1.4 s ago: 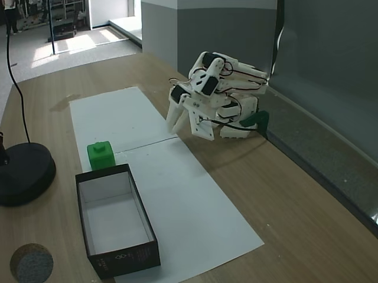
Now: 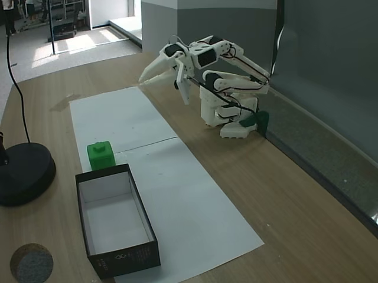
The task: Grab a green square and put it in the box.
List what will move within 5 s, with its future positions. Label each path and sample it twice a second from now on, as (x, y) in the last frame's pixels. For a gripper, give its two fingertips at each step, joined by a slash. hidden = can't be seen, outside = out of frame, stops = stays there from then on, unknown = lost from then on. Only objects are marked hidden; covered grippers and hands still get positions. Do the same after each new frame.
green block: (102, 157) (102, 157) (101, 157) (100, 157) (87, 133) (77, 116) (90, 154) (103, 191) (108, 207) stops
black open box: (116, 221) (116, 221) (117, 222) (117, 222) (121, 221) (125, 220) stops
gripper: (138, 87)/(138, 87) (128, 113)/(116, 110) (109, 140)/(88, 141) (110, 160)/(89, 164) (100, 159)/(91, 160) (81, 111)/(71, 108) (111, 165)/(101, 167) (113, 183)/(87, 191) (104, 50)/(104, 50) (158, 29)/(158, 29) (156, 56)/(156, 56)

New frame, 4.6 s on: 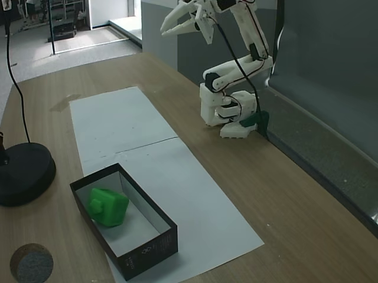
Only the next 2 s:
gripper: (160, 34)/(160, 34) (153, 61)/(153, 61) (143, 106)/(143, 106) (151, 125)/(151, 125) (169, 134)/(169, 134)

